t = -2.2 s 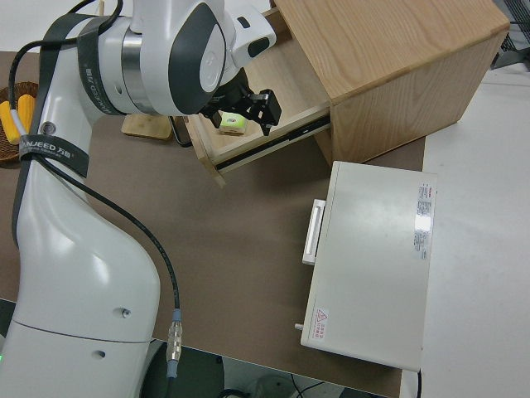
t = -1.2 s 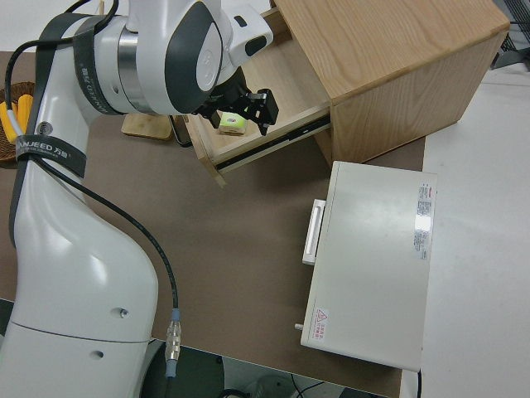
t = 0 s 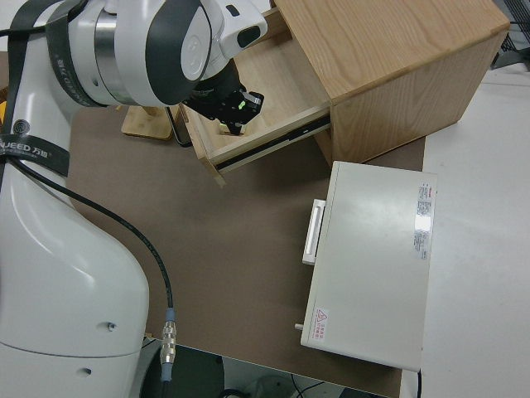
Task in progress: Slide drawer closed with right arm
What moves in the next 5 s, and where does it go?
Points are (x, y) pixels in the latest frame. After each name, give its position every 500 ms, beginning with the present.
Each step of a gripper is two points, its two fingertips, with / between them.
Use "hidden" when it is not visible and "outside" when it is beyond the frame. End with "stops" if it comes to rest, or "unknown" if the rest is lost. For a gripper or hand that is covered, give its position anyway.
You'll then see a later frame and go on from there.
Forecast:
black robot gripper: (234, 133)/(238, 133) (179, 128)/(183, 128) (130, 125)/(134, 123) (120, 132)/(124, 129) (110, 138)/(114, 135) (106, 142)/(111, 138) (110, 141)/(115, 138) (116, 138)/(121, 134) (128, 136)/(133, 133) (140, 135)/(145, 131) (153, 133)/(158, 129)

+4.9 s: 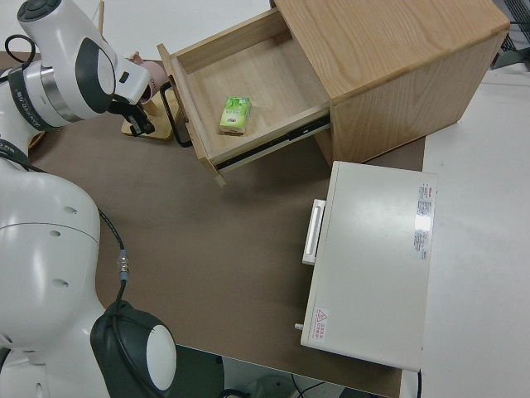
wooden drawer with black handle: (247, 96) (250, 95) (260, 90) (279, 82) (295, 75) (312, 68) (328, 62) (339, 57) (346, 54) (352, 51) (352, 51)
small green tissue pack: (235, 115) (239, 114) (249, 109) (268, 101) (286, 93) (303, 85) (316, 80) hidden hidden hidden hidden
black robot gripper: (148, 133)/(153, 130) (166, 130)/(171, 128) (185, 126)/(189, 123) (205, 118)/(209, 116) (226, 117)/(230, 114) (247, 115)/(251, 112) (266, 113)/(270, 110) (278, 110)/(282, 108) (286, 110)/(291, 107) (294, 110)/(299, 107) (290, 109)/(295, 105)

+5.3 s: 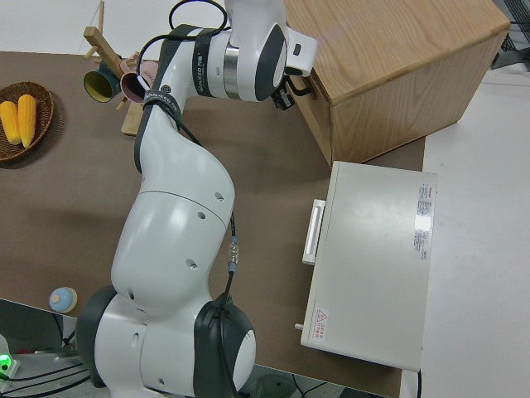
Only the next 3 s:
black robot gripper: (288, 108)/(293, 104) (259, 107)/(264, 104) (230, 107)/(235, 103) (218, 114)/(224, 111) (242, 137)/(246, 137) (233, 132)/(258, 134) (225, 127)/(271, 132)

